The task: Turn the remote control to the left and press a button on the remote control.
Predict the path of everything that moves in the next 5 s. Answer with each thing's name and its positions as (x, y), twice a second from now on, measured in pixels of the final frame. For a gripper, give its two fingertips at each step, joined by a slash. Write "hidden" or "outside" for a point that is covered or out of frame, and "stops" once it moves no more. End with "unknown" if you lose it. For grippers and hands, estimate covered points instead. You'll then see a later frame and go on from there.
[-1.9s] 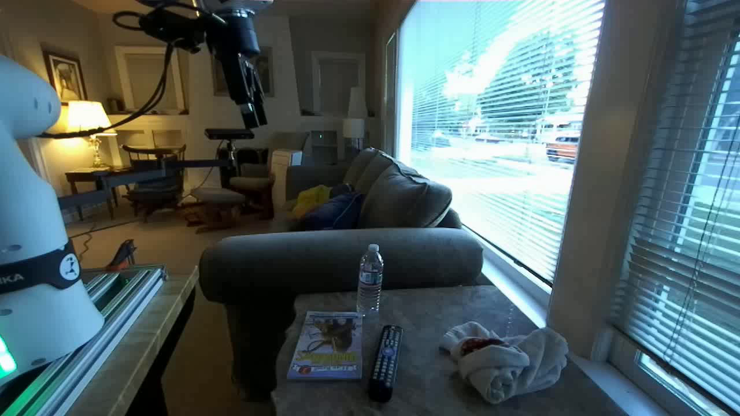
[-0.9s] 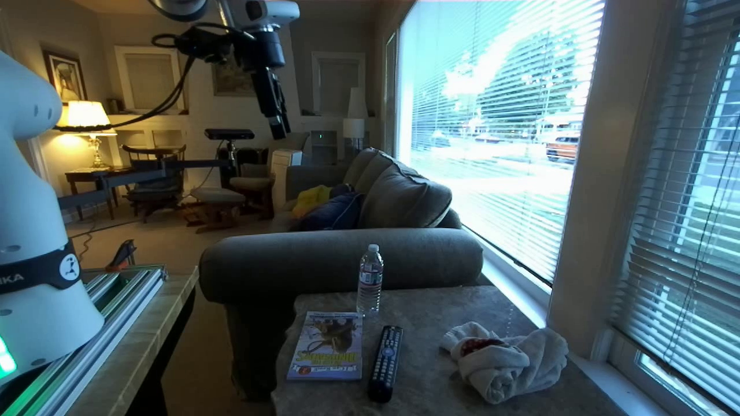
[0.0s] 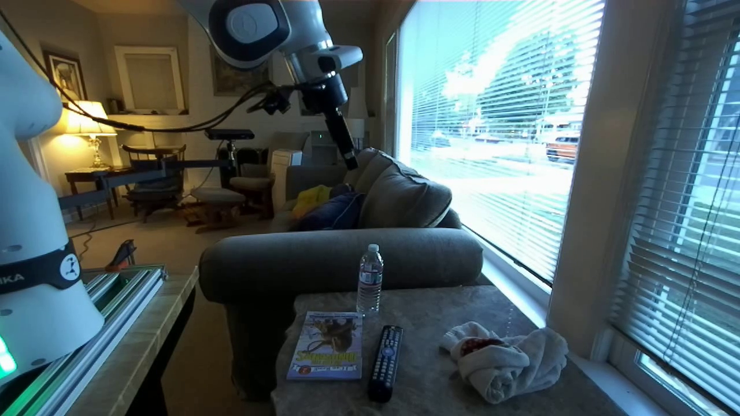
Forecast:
gripper: (355, 168)/(349, 156) (366, 169)/(352, 161) (392, 207)/(367, 201) (421, 247)/(390, 238) (425, 251)/(392, 244) (416, 258)/(378, 254) (430, 285)/(389, 286) (431, 306)/(390, 307) (408, 321)/(369, 316) (402, 326)/(364, 320) (403, 330)/(365, 323)

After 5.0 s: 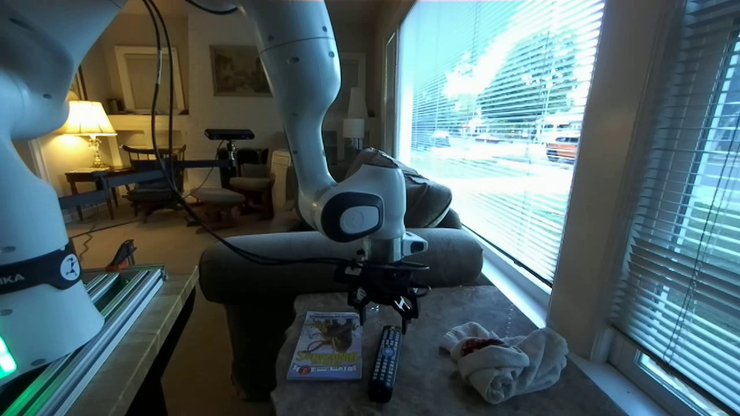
black remote control: (385, 362) (385, 362) (385, 362) (385, 362) (385, 362) (385, 362) (384, 361) (384, 358) (380, 345) (377, 335) (377, 336)
gripper: (403, 330)/(365, 323) (403, 340)/(366, 330) (408, 349)/(372, 337) (413, 355)/(376, 344) (412, 354)/(376, 343) (408, 355)/(372, 344) (399, 356)/(378, 350) (401, 357)/(381, 349) (395, 347)/(378, 336) (393, 341)/(381, 327) (392, 341)/(380, 327)

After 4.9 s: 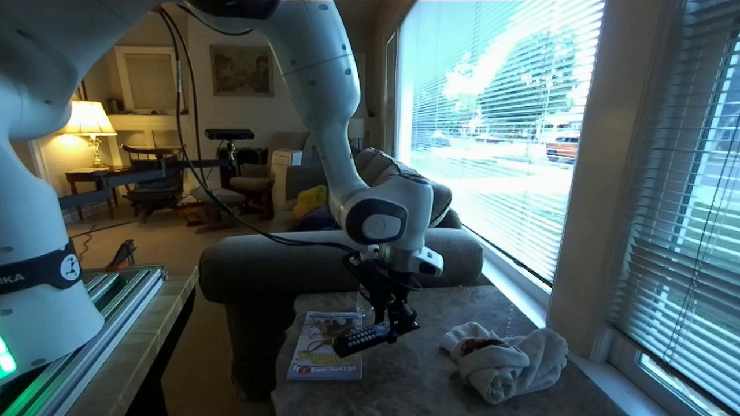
black remote control: (376, 335) (382, 338) (384, 342) (386, 349) stops
gripper: (392, 341)/(379, 327) (397, 345)/(387, 331) (392, 352)/(388, 337) (392, 357)/(392, 341) (397, 360)/(397, 334) (404, 353)/(404, 332) (402, 345)/(401, 337) (391, 347)/(391, 346) (384, 344)/(384, 344) (384, 337)/(384, 337) (384, 335)/(384, 335)

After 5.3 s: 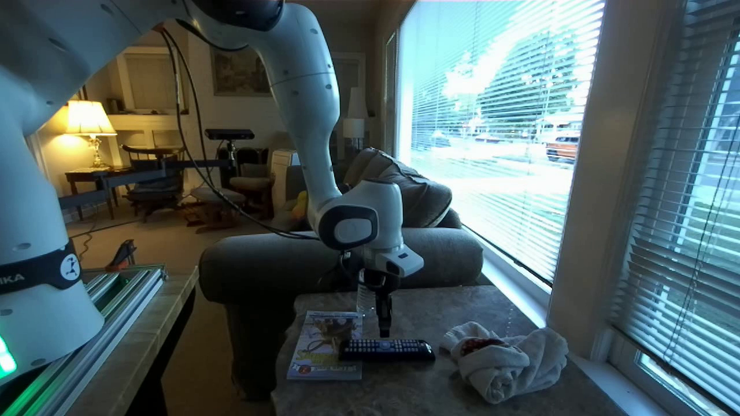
gripper: (385, 335)/(385, 335) (387, 337)/(387, 337) (389, 342)/(389, 342) (387, 343)/(387, 343) (384, 345)/(384, 344) (384, 344)/(384, 344) (384, 344)/(384, 344) (388, 334)/(388, 334) (389, 319)/(389, 310) (388, 313)/(388, 292) (385, 310)/(381, 287)

